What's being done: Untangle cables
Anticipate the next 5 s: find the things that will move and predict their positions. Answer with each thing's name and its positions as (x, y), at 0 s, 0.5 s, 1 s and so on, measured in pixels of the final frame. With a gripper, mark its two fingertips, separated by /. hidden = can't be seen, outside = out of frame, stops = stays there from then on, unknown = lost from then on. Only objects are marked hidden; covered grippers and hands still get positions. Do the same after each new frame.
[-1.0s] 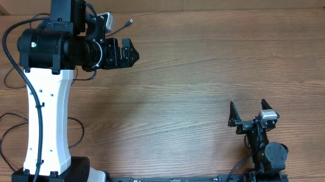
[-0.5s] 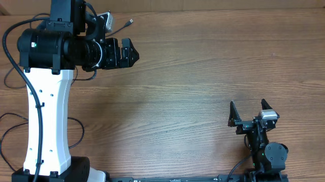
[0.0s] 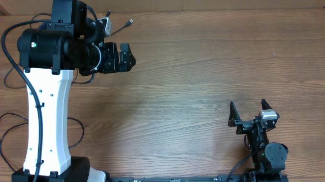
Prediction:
robot's left gripper: (106, 66)/(134, 62) (99, 95)/(128, 93) (81, 137)/(112, 136) (77, 109)/(111, 114) (83, 98)/(115, 102) (81, 108)/(108, 104) stops

